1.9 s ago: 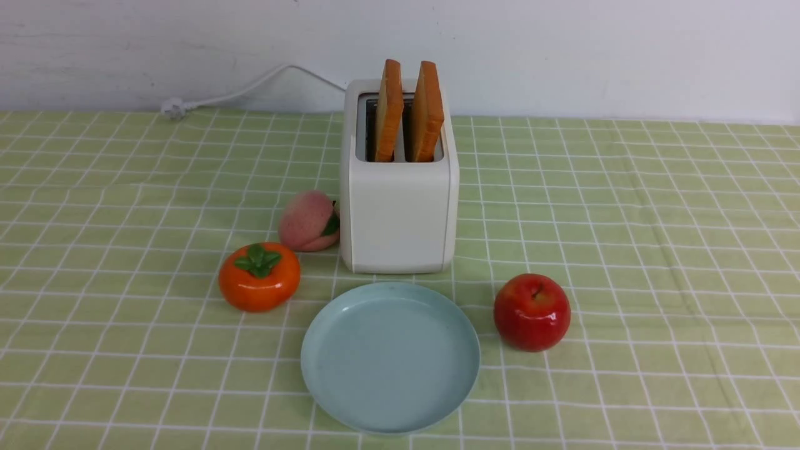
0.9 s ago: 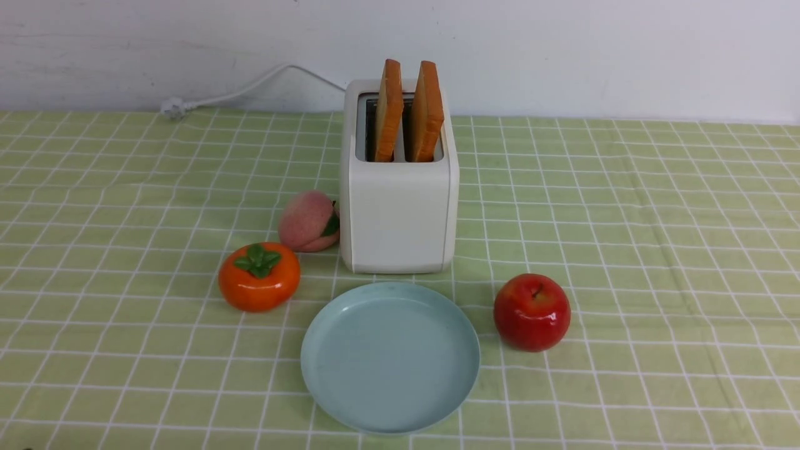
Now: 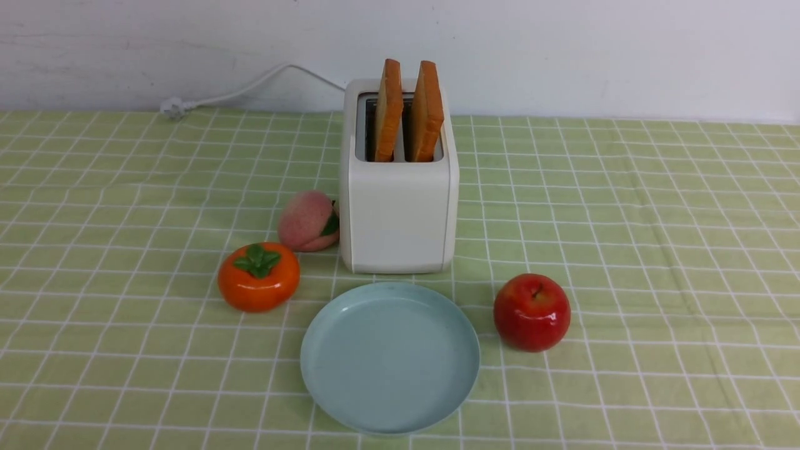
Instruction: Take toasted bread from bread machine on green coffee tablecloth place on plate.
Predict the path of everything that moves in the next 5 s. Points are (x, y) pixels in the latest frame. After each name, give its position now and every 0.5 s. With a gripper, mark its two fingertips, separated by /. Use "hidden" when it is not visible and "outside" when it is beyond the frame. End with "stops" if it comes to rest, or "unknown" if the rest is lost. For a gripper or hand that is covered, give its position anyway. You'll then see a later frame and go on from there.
toasted bread slice: (390, 112) (390, 112) (390, 112) (390, 112) (390, 112) (390, 112) (387, 105) (384, 97) (357, 27) (425, 103) (409, 221)
robot's left gripper: outside outside (222, 163)/(222, 163) (367, 133)/(405, 141) (387, 116)/(430, 129) (382, 102)/(421, 114) (387, 99)/(421, 106) (392, 95)/(403, 98) outside (402, 15)/(418, 15) (372, 293)/(384, 294)

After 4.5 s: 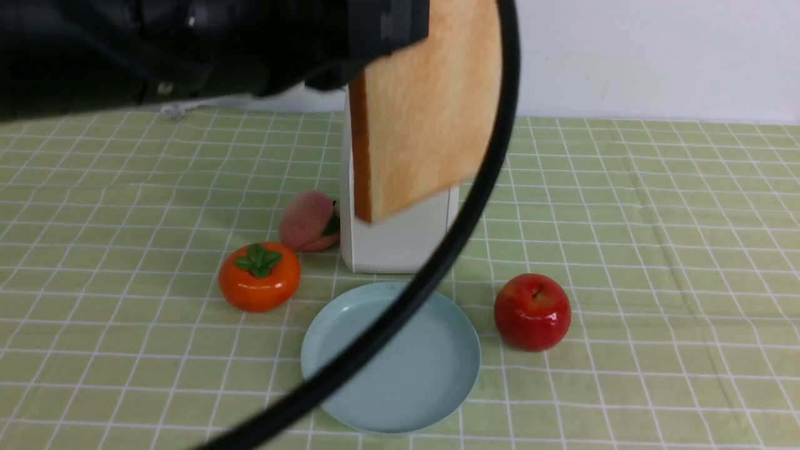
toasted bread slice: (425, 103) (409, 221) (394, 333) (386, 347) (375, 347) (385, 356) stops
toasted bread slice: hidden hidden (426, 112) (426, 112) (426, 112) (426, 112) (426, 112) (426, 112) (426, 112) (427, 106) (428, 94)
robot's left gripper: (402, 15)/(418, 15) (372, 293)/(384, 294) (378, 284)/(387, 280) (360, 307)/(383, 296) (309, 247)/(363, 239) (257, 108)/(290, 112) (108, 164)/(108, 164) outside outside outside outside
robot's right gripper: outside outside outside outside outside outside (699, 244)/(701, 243) (492, 138)/(498, 136) (414, 115)/(461, 103) (412, 109)/(447, 103) (423, 103)/(435, 102)

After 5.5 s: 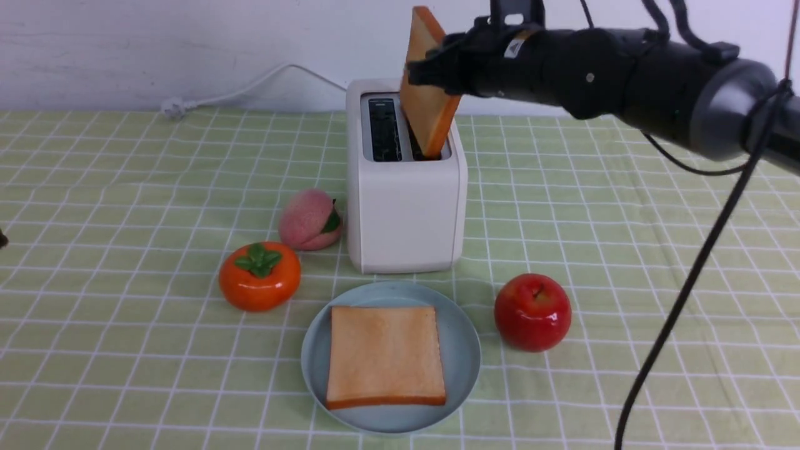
toasted bread slice: (429, 82) (524, 145) (476, 231) (363, 314) (375, 322) (394, 334) stops
robot's left gripper: outside (85, 323)/(85, 323) (105, 348)/(105, 348) (109, 354)/(109, 354) (109, 354)/(110, 355) (107, 351)/(107, 351) (59, 296)/(61, 296) (14, 340)/(14, 340) (42, 384)/(42, 384) stops
robot's right gripper: (432, 56)/(445, 54) (512, 29)/(528, 25) (477, 230)/(489, 226) (362, 277)/(372, 280) (374, 292)/(399, 292) (430, 225)/(458, 215) (667, 154)/(670, 153) outside outside outside outside

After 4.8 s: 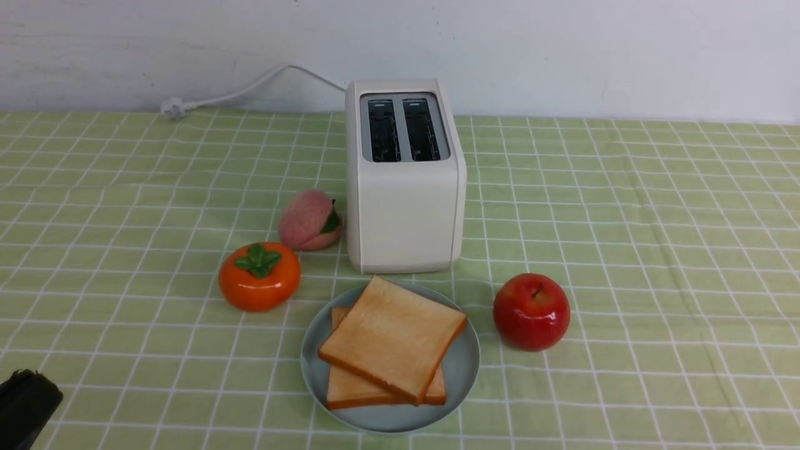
robot's left gripper: (42, 385)/(42, 385) (43, 385)/(43, 386) (43, 385)/(44, 386) (39, 382)/(42, 384) (2, 375)/(3, 375) outside outside stops

